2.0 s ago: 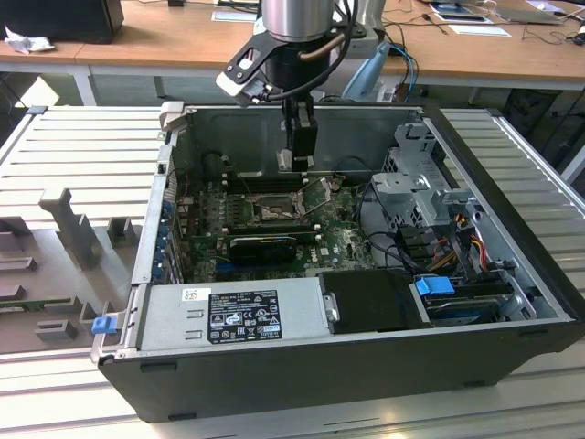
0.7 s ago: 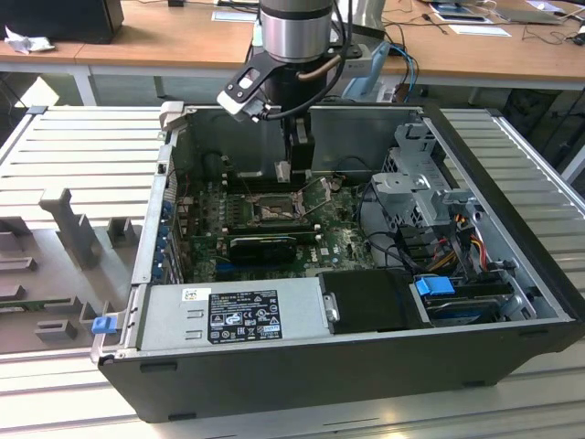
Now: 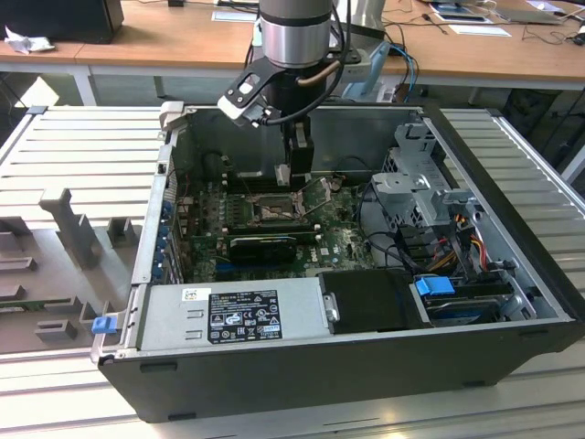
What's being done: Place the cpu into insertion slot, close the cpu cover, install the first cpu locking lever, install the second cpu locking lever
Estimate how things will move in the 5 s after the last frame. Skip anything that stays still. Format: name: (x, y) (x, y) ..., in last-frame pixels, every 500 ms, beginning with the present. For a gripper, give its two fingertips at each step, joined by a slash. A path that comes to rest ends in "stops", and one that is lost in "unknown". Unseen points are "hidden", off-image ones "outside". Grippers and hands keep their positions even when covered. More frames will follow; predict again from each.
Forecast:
silver CPU chip: (292, 174) (292, 175) (291, 176) (291, 178) (291, 180) (291, 181) (291, 182) stops
gripper: (297, 186)/(293, 167) (296, 187)/(293, 168) (296, 188)/(293, 169) (296, 191)/(292, 171) (296, 193)/(292, 173) (296, 194)/(292, 174) (296, 195)/(292, 175) stops

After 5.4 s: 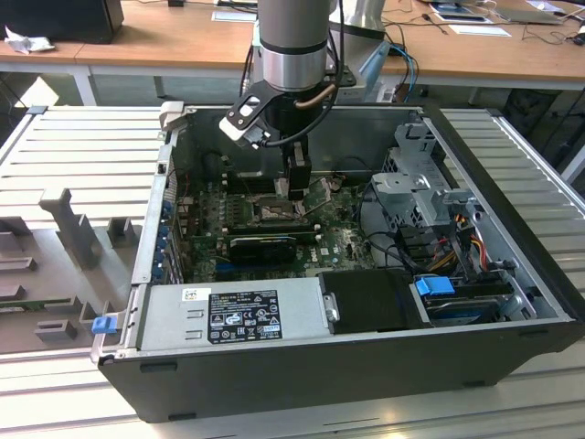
silver CPU chip: (291, 187) (290, 189) (289, 190) (288, 191) (282, 193) (280, 195) (279, 197) (277, 199) (276, 201) stops
gripper: (295, 200)/(291, 181) (295, 201)/(291, 182) (295, 202)/(291, 183) (292, 204)/(289, 185) (286, 206)/(283, 187) (284, 208)/(281, 189) (283, 210)/(281, 191) (280, 211)/(278, 192) (279, 213)/(277, 195) (278, 216)/(276, 198) (278, 218)/(276, 200)

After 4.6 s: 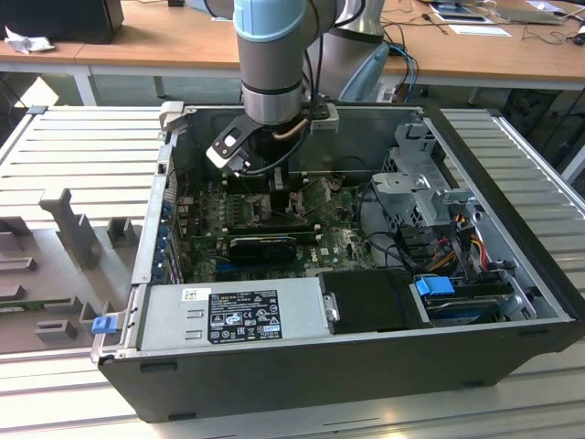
gripper: (278, 217)/(276, 198) (278, 218)/(276, 200) (278, 219)/(276, 201) (278, 219)/(276, 201) (278, 220)/(276, 199) (278, 217)/(276, 196) (278, 212)/(276, 197) (277, 203)/(277, 203) (277, 201)/(277, 201) (278, 199)/(278, 199) (283, 199)/(283, 199)

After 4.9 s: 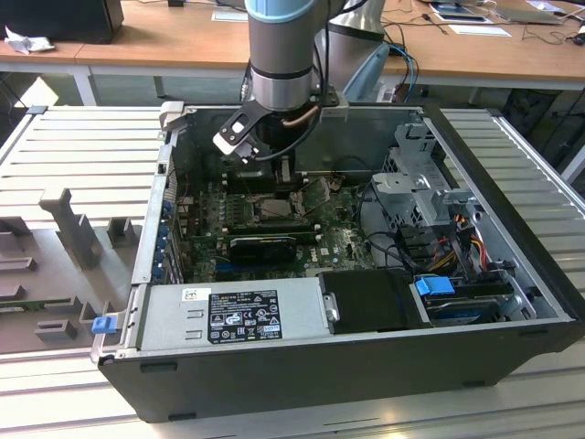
gripper: (282, 199)/(282, 199) (283, 197)/(283, 196) (284, 195)/(284, 194) (284, 194)/(284, 193) (284, 193)/(284, 193) (284, 192)/(284, 192) (284, 190)/(284, 190) (284, 188)/(284, 188) (284, 186)/(284, 186) (284, 183)/(284, 183) (285, 181)/(285, 181)

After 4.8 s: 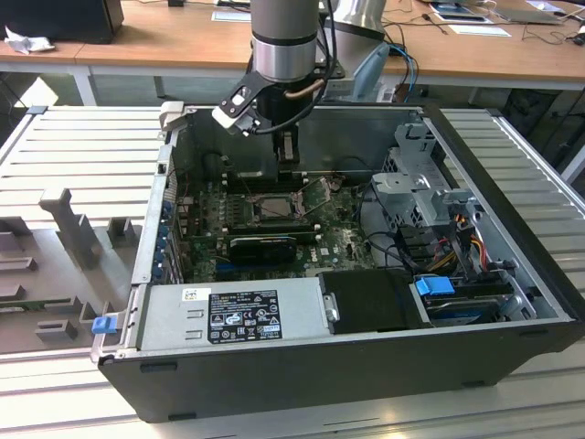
gripper: (284, 182)/(284, 181) (285, 179)/(285, 179) (285, 179)/(285, 178) (286, 174)/(286, 174) (289, 170)/(289, 170) (296, 171)/(296, 170) (301, 171)/(301, 170) (306, 171)/(306, 170) (311, 171)/(311, 170) (316, 170)/(316, 170) (321, 170)/(321, 170)

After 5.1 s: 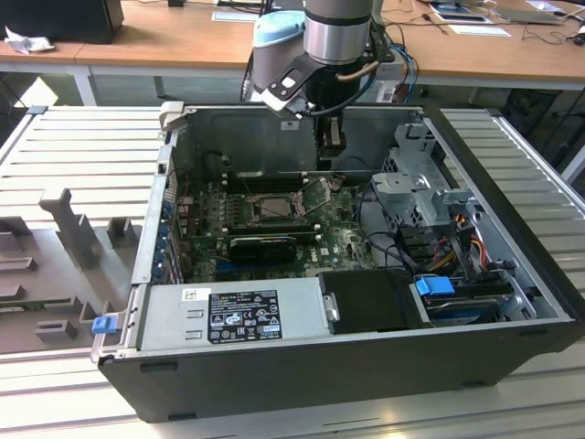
metal CPU cover frame: (314, 193) (314, 193) (314, 193) (314, 193) (314, 193) (303, 197) (290, 202) (276, 207) stops
gripper: (322, 170)/(322, 170) (324, 173)/(324, 173) (324, 179)/(324, 178) (325, 182)/(325, 182) (333, 185)/(333, 185) (340, 188)/(340, 188) (338, 191)/(338, 190) (334, 191)/(334, 191) (331, 191)/(331, 191) stops

